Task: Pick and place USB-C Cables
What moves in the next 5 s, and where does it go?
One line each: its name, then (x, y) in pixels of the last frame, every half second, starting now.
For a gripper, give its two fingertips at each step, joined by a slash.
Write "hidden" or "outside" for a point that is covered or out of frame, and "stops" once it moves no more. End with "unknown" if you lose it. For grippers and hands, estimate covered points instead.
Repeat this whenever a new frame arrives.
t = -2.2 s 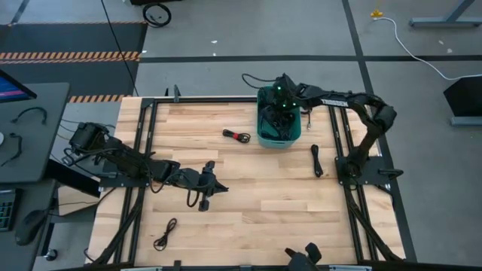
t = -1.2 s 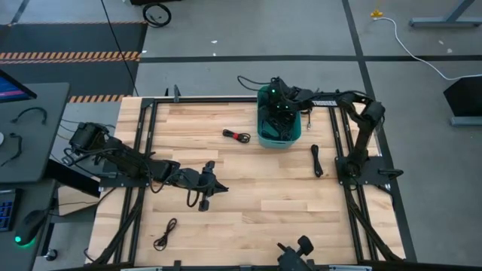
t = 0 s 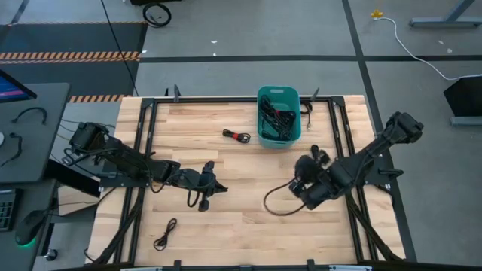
tightly bundled black cable: (316, 161) (316, 161) (316, 161) hidden (274, 174) (273, 121) (275, 111) (277, 111) hidden (279, 111) (279, 111)
robot's left gripper: (227, 190)/(227, 190) (227, 190)/(227, 191) (227, 190)/(227, 191) (227, 189)/(227, 191) (227, 190)/(227, 191) (227, 190)/(227, 191) (227, 189)/(227, 191) (227, 190)/(227, 190) (224, 188)/(224, 189) (191, 196)/(191, 196) (160, 228)/(162, 231)
robot's right gripper: (295, 167)/(295, 167) (314, 165)/(319, 163) (310, 163)/(320, 160) (314, 171)/(316, 170) (278, 179)/(279, 177) (272, 107)/(273, 105) (276, 105)/(277, 102) (275, 102)/(278, 94) (254, 132)/(256, 127) (242, 188)/(242, 185) (240, 194)/(241, 192)

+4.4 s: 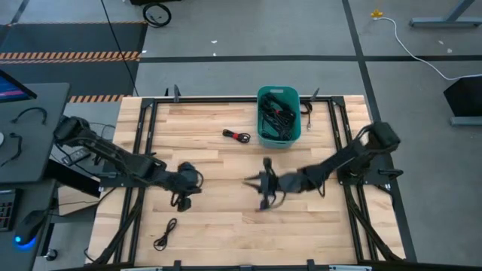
looped thin black cable: (165, 235) (165, 235) (165, 235) (185, 221) (210, 204) (233, 190) (242, 187) (243, 186) (251, 172) (263, 149) (275, 127)
robot's left gripper: (201, 192)/(201, 192) (164, 224)/(165, 225) (157, 230)/(167, 236) (164, 232)/(170, 236) (184, 217)/(185, 218) (239, 188)/(239, 189) (245, 186)/(245, 187) (246, 186)/(246, 187) (224, 164)/(226, 173) (221, 170)/(223, 178) (221, 170)/(223, 178)
robot's right gripper: (243, 182)/(243, 178) (240, 193)/(241, 191) (240, 194)/(241, 192) (241, 193)/(241, 191) (259, 198)/(260, 196) (249, 206)/(249, 202) (246, 194)/(251, 182) (243, 187)/(245, 180) (262, 163)/(262, 162) (269, 111)/(270, 110) (271, 106)/(271, 105)

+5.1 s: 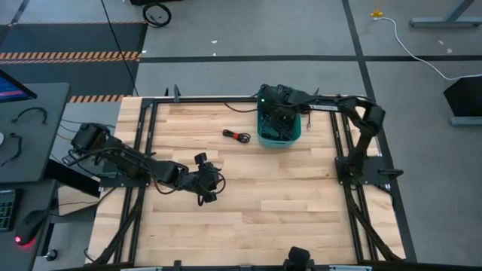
black cable with red strap: (236, 136) (236, 136) (236, 136) (236, 136) (238, 136) (239, 142) (239, 153) hidden hidden (281, 134) (281, 134)
robot's left gripper: (221, 170)/(223, 178) (220, 170)/(223, 178) (203, 167)/(206, 175) (189, 169)/(193, 175) stops
robot's right gripper: (270, 107)/(271, 106) (271, 110)/(273, 106) (255, 110)/(259, 102) (228, 134)/(231, 125) (230, 137)/(233, 126) (231, 145)/(231, 143) (231, 160)/(230, 158) (262, 125)/(262, 123) (268, 127)/(269, 126) (268, 127)/(272, 121) (301, 107)/(309, 104)

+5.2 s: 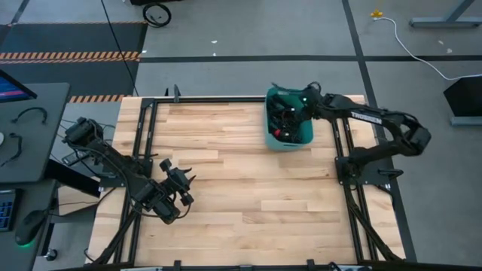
teal plastic basket: (288, 119) (270, 123) (269, 123) (268, 123) (268, 123) (268, 123) (268, 123) (269, 122) (270, 122) (272, 121) (287, 122)
tightly bundled black cable: (285, 113) (267, 117) (267, 117) (266, 117) (266, 117) (266, 117) (266, 117) (266, 117) (268, 116) (269, 116) (284, 117)
looped thin black cable: (285, 120) (268, 124) (267, 124) (267, 124) (267, 124) (267, 124) (267, 124) (267, 124) (269, 124) (270, 124) (286, 124)
black cable with red strap: (280, 134) (265, 139) (264, 139) (264, 139) (264, 139) (264, 139) (264, 139) (264, 138) (266, 138) (268, 137) (284, 138)
black cable with silver plug: hidden (309, 111) (309, 111) (309, 111) (307, 111) hidden hidden (273, 125) (275, 124) (276, 122) (291, 123)
robot's right gripper: (305, 112)/(313, 110) (279, 112)/(285, 111) (295, 96)/(302, 94) (298, 112)/(305, 108) (302, 109)/(303, 109) (286, 105)/(286, 105) (265, 129)/(265, 129) (267, 128)/(269, 125) (279, 109)/(285, 105) (282, 109)/(287, 107) (301, 109)/(301, 109)

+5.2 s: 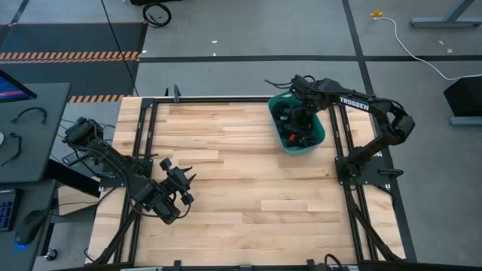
robot's left gripper: (192, 168)/(196, 174) (193, 168)/(196, 174) (193, 169)/(197, 175) (193, 168)/(197, 174) (190, 155)/(192, 158) (194, 144)/(194, 144) (176, 137)/(176, 137) (186, 152)/(186, 152) (187, 154)/(187, 154) (187, 153)/(187, 153) (188, 150)/(188, 151)
robot's right gripper: (310, 109)/(310, 109) (312, 113)/(314, 113) (311, 108)/(318, 105) (288, 150)/(288, 149) (297, 148)/(297, 148) (297, 148)/(297, 148) (297, 152)/(297, 152) (297, 158)/(297, 158) (303, 142)/(303, 142) (298, 149)/(298, 149) (298, 151)/(298, 150)

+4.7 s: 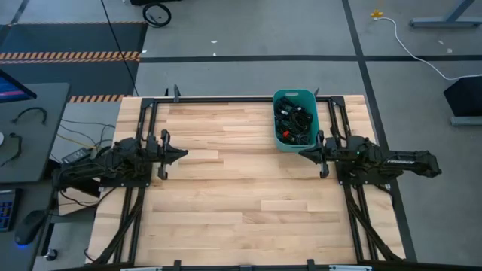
robot's left gripper: (188, 152)/(188, 153) (188, 150)/(188, 151) (188, 161)/(188, 163) stops

